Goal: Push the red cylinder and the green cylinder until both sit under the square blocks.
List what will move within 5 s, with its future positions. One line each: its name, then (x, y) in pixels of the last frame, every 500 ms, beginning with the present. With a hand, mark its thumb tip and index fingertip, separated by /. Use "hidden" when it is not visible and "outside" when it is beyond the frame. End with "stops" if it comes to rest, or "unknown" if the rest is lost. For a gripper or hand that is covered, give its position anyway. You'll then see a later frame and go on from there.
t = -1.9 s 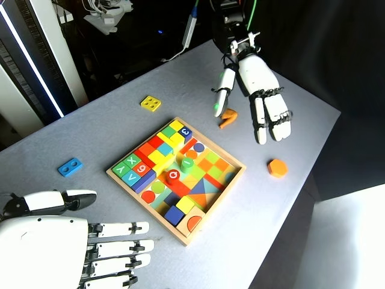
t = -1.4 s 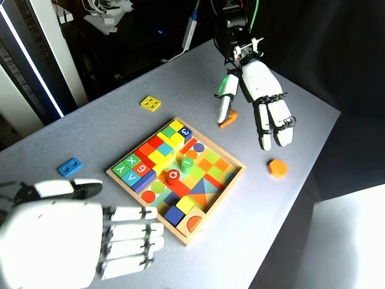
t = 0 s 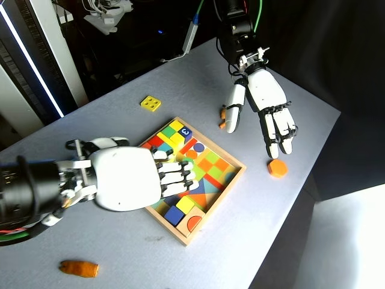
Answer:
red cylinder: hidden hidden hidden hidden (173, 177) (171, 178) (167, 181) (160, 185) (155, 187) (152, 189) (150, 189)
left robot hand: (130, 143)/(174, 155) (138, 144)/(180, 157) (140, 149)/(181, 162) (141, 156)/(182, 169) (141, 159)/(182, 173) (140, 159)/(180, 173) (137, 160)/(177, 174) (130, 164)/(171, 178) (125, 166)/(164, 181) (121, 168)/(160, 184) (117, 169)/(157, 185)

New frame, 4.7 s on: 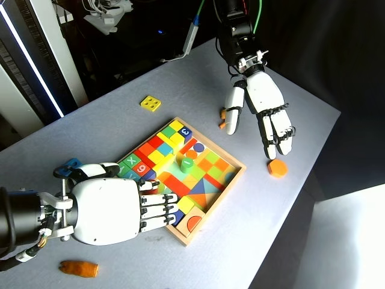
left robot hand: (119, 169)/(159, 185) (116, 169)/(155, 185) (114, 167)/(154, 184) (111, 164)/(150, 182) (112, 165)/(150, 181) (116, 161)/(153, 177) (120, 160)/(157, 175) (124, 161)/(159, 176) (125, 162)/(161, 177) (126, 163)/(162, 179) (125, 170)/(163, 186)

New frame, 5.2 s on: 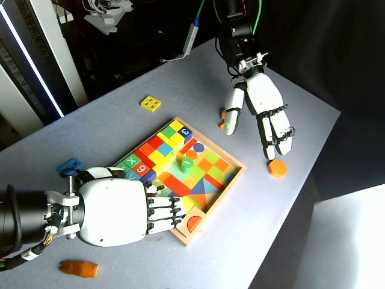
left robot hand: (125, 173)/(163, 189) (122, 173)/(159, 190) (117, 176)/(153, 194) (117, 173)/(152, 191) (118, 166)/(155, 183) (127, 155)/(165, 171) (137, 147)/(175, 159) (147, 139)/(185, 148) (153, 136)/(191, 143) (156, 136)/(193, 144) (157, 138)/(194, 145)
right robot hand: (229, 135)/(271, 159) (229, 134)/(271, 158) (231, 135)/(271, 158) (229, 134)/(270, 158) (229, 134)/(270, 157) (231, 135)/(270, 158) (233, 138)/(270, 160) (235, 140)/(270, 163) (230, 142)/(268, 165) (225, 142)/(266, 167) (225, 143)/(266, 168)

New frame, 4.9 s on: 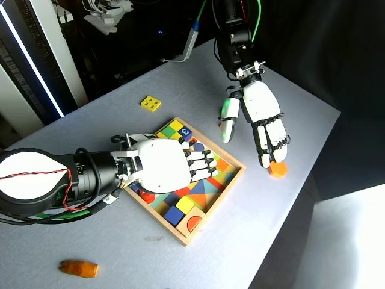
green cylinder: hidden hidden hidden hidden hidden hidden (186, 166) (181, 168) (175, 170) (171, 171) (166, 174)
left robot hand: (157, 138)/(194, 144) (157, 140)/(195, 147) (157, 144)/(194, 152) (156, 147)/(193, 155) (158, 148)/(194, 157) (156, 146)/(192, 155) (154, 147)/(190, 156) (150, 148)/(186, 158) (144, 149)/(180, 161) (141, 151)/(176, 161) (136, 154)/(172, 164)

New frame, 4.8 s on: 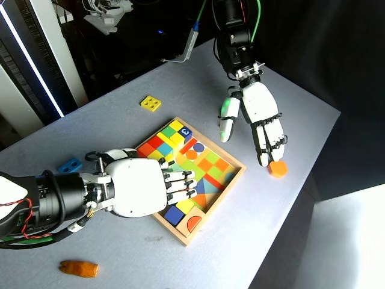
green cylinder: (168, 173) (162, 177) (159, 180) (158, 181) (158, 181) hidden hidden hidden hidden (158, 182) (158, 182)
left robot hand: (138, 153)/(174, 163) (132, 156)/(168, 167) (128, 158)/(164, 170) (125, 158)/(162, 171) (125, 158)/(162, 171) (126, 156)/(163, 168) (128, 153)/(165, 165) (130, 157)/(167, 168) (134, 153)/(171, 166) (129, 163)/(177, 184) (93, 170)/(149, 197)
right robot hand: (223, 142)/(265, 166) (225, 142)/(265, 166) (225, 141)/(265, 165) (227, 141)/(265, 164) (227, 141)/(265, 164) (226, 141)/(265, 164) (225, 141)/(266, 164) (225, 141)/(266, 164) (225, 140)/(264, 164) (229, 120)/(277, 141) (229, 76)/(290, 82)

